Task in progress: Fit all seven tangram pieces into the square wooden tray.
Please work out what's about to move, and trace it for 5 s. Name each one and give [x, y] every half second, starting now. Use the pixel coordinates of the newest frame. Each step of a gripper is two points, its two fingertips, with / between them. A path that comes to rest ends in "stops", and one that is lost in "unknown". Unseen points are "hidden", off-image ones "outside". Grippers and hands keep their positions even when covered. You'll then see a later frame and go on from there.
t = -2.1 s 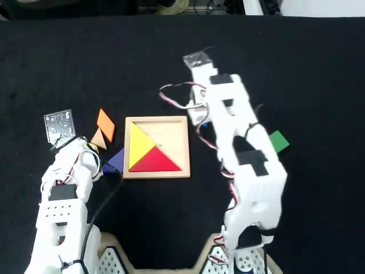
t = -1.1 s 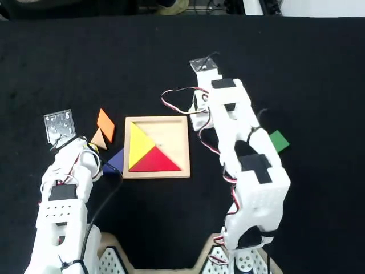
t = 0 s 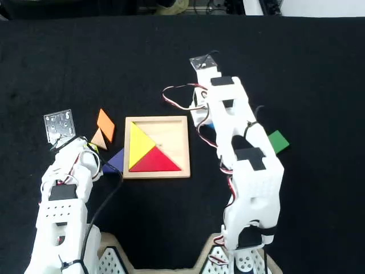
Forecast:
small blue triangle: [213, 123] [213, 123] [212, 122] hidden hidden hidden [154, 128] [149, 127] [145, 126] stops
left gripper: [95, 153]/[87, 166] [95, 153]/[87, 166] [95, 153]/[87, 166] [93, 153]/[85, 166] [87, 152]/[79, 166] [87, 152]/[80, 165] stops
right gripper: [209, 122]/[220, 119] [210, 121]/[221, 118] [209, 118]/[220, 115] [172, 129]/[177, 119] [154, 135]/[157, 124] [156, 134]/[159, 123] [160, 132]/[163, 122] [153, 131]/[158, 120] [177, 117]/[184, 106] [216, 111]/[225, 100] [240, 127]/[252, 115]

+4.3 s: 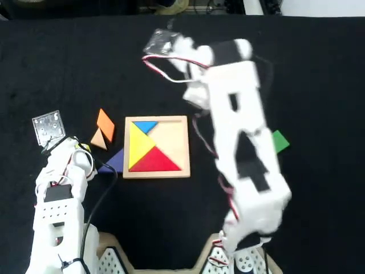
green square: [277, 142] [277, 142] [277, 142] [277, 142] [278, 140] hidden hidden hidden hidden hidden [159, 136]
right gripper: [206, 104]/[215, 94] [230, 121]/[241, 109] [254, 137]/[267, 125] [274, 150]/[288, 136] [271, 146]/[285, 133] [269, 145]/[282, 132] [253, 144]/[267, 132] [210, 140]/[224, 128] [173, 137]/[187, 126] [162, 139]/[176, 128] [153, 142]/[167, 130]

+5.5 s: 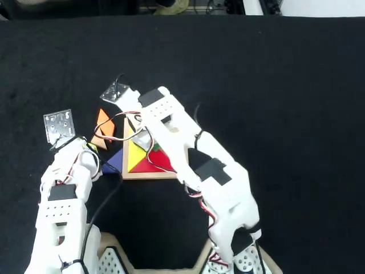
left gripper: [94, 152]/[86, 166] [94, 152]/[86, 166] [94, 152]/[86, 166] [94, 152]/[86, 166] [82, 147]/[74, 156] [83, 120]/[75, 126] [92, 127]/[80, 131] [93, 132]/[80, 137] [96, 134]/[81, 141] stops
right gripper: [149, 145]/[163, 133] [152, 141]/[166, 128] [159, 136]/[173, 124] [178, 121]/[193, 112] [210, 107]/[227, 104] [213, 108]/[230, 106] stops

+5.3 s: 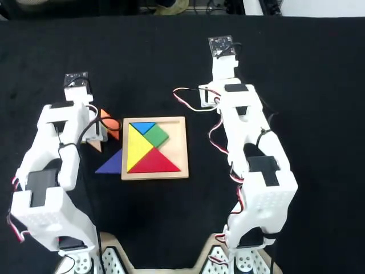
orange parallelogram: [109, 124] [109, 124] [109, 124] [109, 124] [109, 124] [109, 124] [109, 124] [111, 123] [112, 121] [114, 119] [115, 119]
small tan triangle: [96, 142] [96, 147] [96, 149] [96, 150] [96, 150] [96, 150] [96, 151] stops
left gripper: [96, 131]/[83, 140] [98, 130]/[87, 139] [98, 135]/[84, 150] [97, 138]/[82, 154] [96, 140]/[81, 156] [96, 141]/[81, 156] [94, 140]/[82, 153] [94, 133]/[82, 147] [95, 122]/[82, 138] [96, 111]/[82, 129] [89, 131]/[77, 145]

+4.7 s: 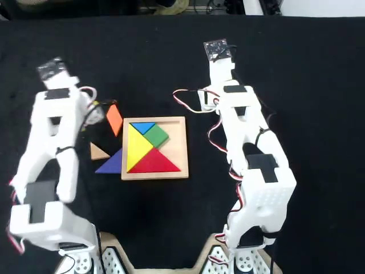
orange parallelogram: [115, 119] [115, 119] [115, 119] hidden [115, 111] stops
left gripper: [96, 107]/[82, 126] [84, 147]/[74, 159] [103, 132]/[92, 143] [120, 120]/[109, 131] [103, 125]/[90, 143] [100, 128]/[84, 148] [100, 133]/[81, 156] [103, 137]/[83, 160] [104, 135]/[84, 157] [104, 135]/[85, 156] [105, 134]/[87, 155]

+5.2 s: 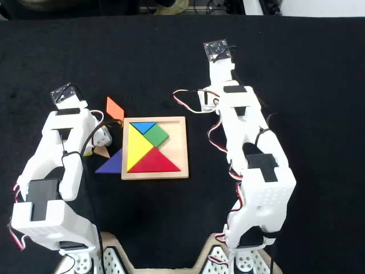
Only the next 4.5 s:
small tan triangle: [102, 150] [102, 150] [102, 150] [103, 150] [103, 150] [103, 151] [102, 152] [102, 153] [98, 157] [96, 158]
left gripper: [105, 134]/[88, 154] [105, 133]/[88, 153] [105, 133]/[88, 152] [106, 134]/[88, 154] [107, 135]/[89, 156] [106, 134]/[89, 154] [105, 134]/[88, 155] [104, 134]/[87, 156] [93, 140]/[80, 159] [89, 140]/[78, 155]

